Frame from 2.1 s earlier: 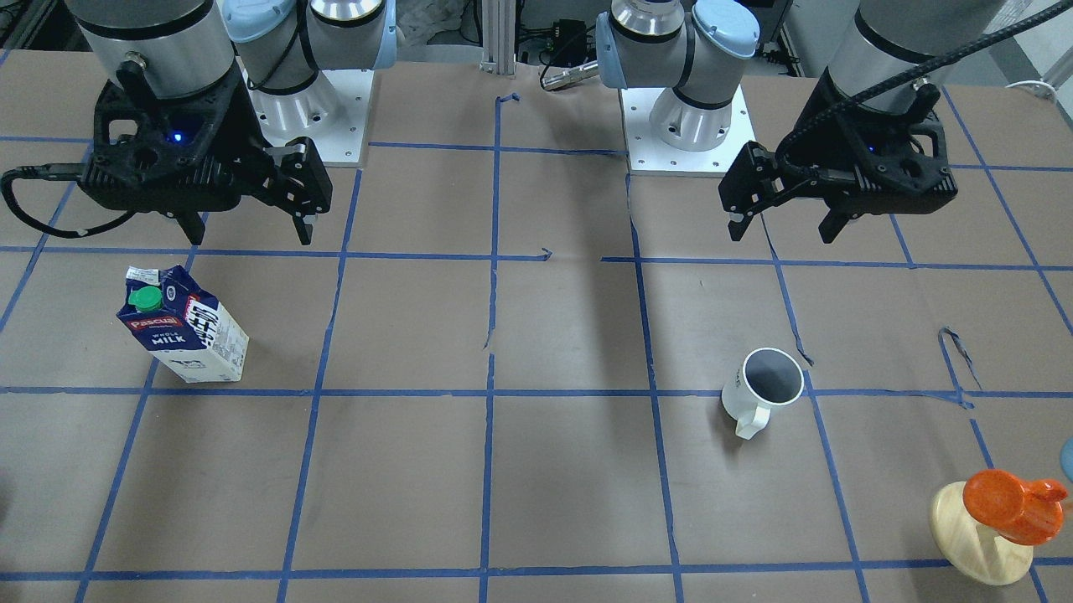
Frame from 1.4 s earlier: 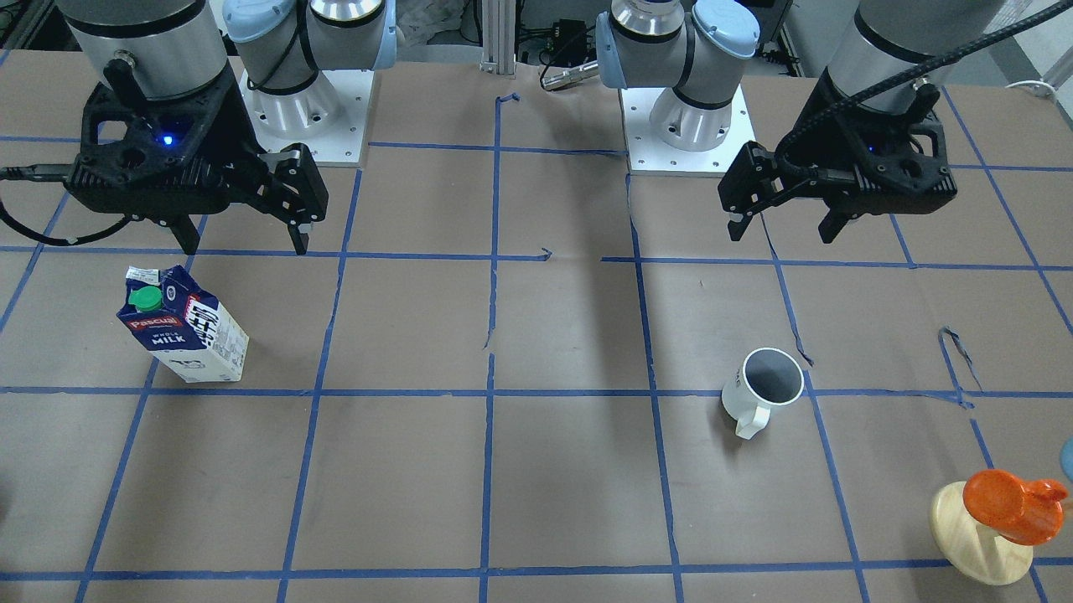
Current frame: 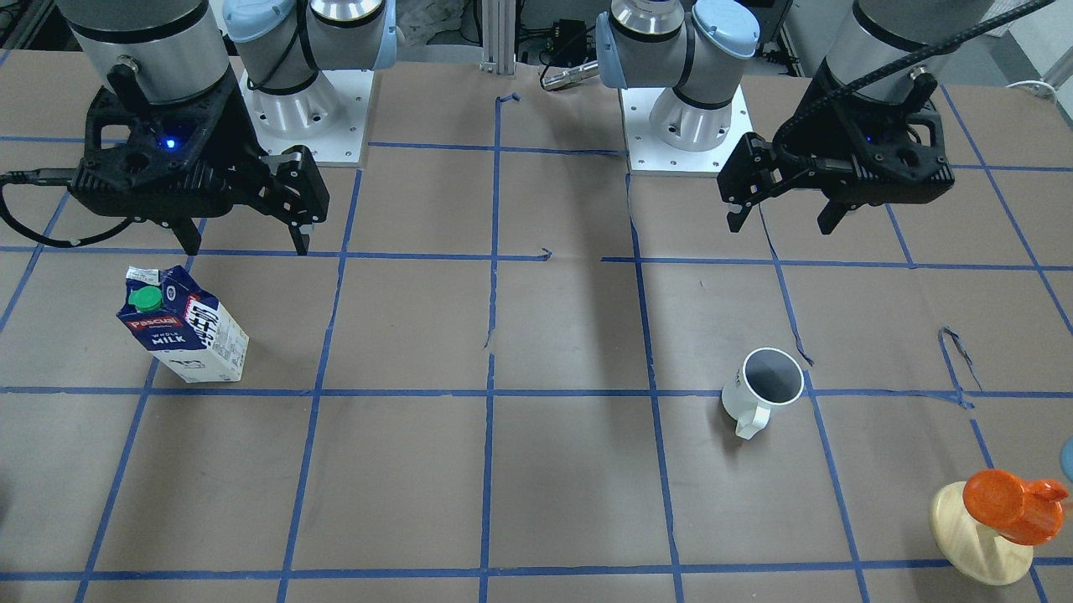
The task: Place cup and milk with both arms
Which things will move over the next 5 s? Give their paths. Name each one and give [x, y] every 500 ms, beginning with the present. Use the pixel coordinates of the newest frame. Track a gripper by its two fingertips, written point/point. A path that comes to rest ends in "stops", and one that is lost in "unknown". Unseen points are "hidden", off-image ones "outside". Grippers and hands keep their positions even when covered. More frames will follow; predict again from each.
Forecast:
white mug: [765, 389] [765, 389] [765, 389] [765, 389] [765, 389] [707, 402] [644, 406] [570, 385] [496, 363] [498, 359] [500, 354]
robot's left gripper: [821, 231]/[739, 229] [804, 308]/[732, 308] [772, 371]/[711, 370] [751, 381]/[708, 381] [731, 382]/[728, 382] [717, 389]/[713, 390] [617, 396]/[613, 397] [512, 389]/[509, 389] [473, 356]/[469, 357] [485, 346]/[466, 349] [604, 356]/[539, 363]
robot's right gripper: [297, 247]/[198, 247] [302, 247]/[205, 247] [303, 247]/[206, 247] [303, 247]/[206, 247] [304, 246]/[207, 246] [304, 247]/[207, 247] [304, 247]/[207, 247] [304, 247]/[207, 247] [304, 248]/[207, 247] [303, 249]/[206, 249] [254, 262]/[158, 259]

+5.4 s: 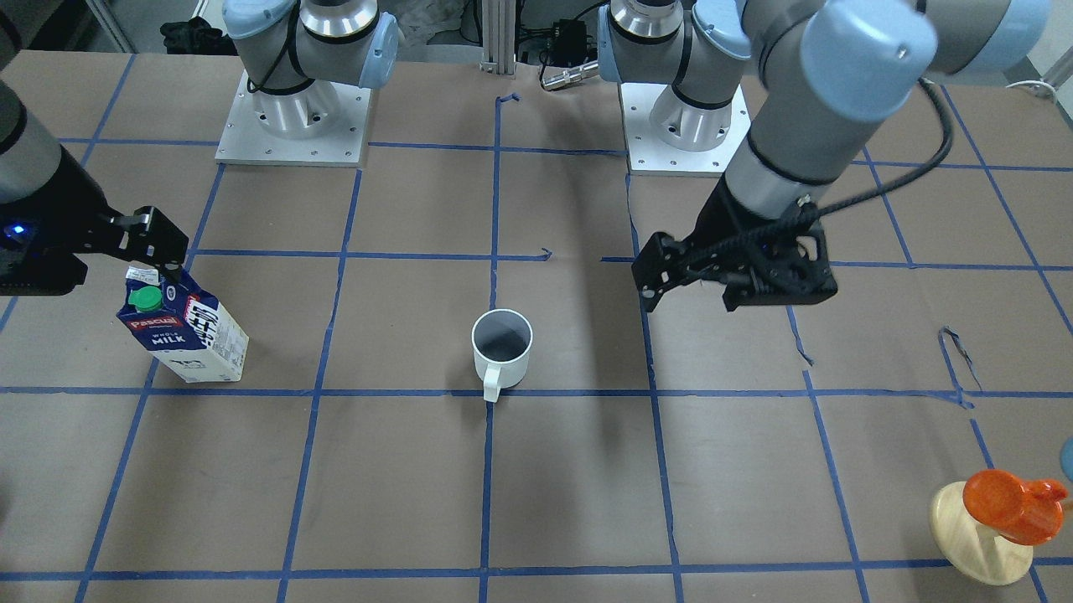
blue and white milk carton: [184, 327] [184, 327] [184, 328] [184, 329] [183, 334] [180, 341] [285, 342] [408, 343] [426, 340] stops
robot's left gripper: [721, 308]/[648, 309] [775, 240]/[691, 242] [798, 242]/[712, 244] stops
robot's right gripper: [179, 274]/[90, 274] [176, 287]/[98, 288] [199, 293]/[128, 294] [195, 298]/[143, 299] [181, 301]/[151, 301] [195, 316]/[164, 317] [319, 345]/[287, 345] [423, 319]/[393, 318] [440, 308]/[411, 307] [444, 307]/[404, 305] [438, 306]/[375, 304]

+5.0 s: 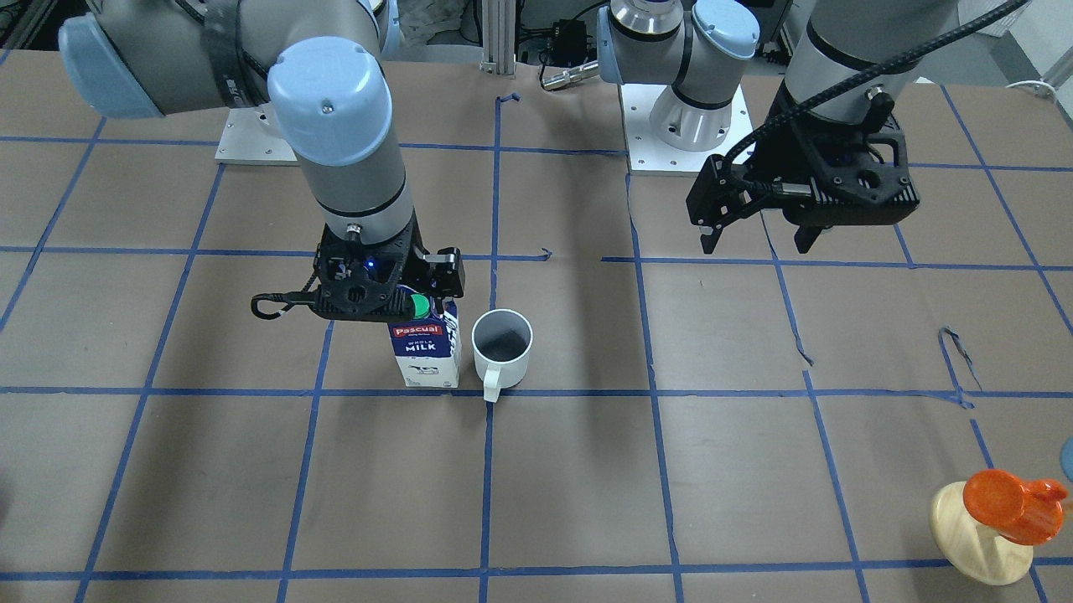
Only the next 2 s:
robot's right gripper: [438, 306]/[375, 304] [408, 251]/[325, 247] [390, 209]/[300, 209] [299, 229]/[203, 230] [287, 230]/[190, 232]

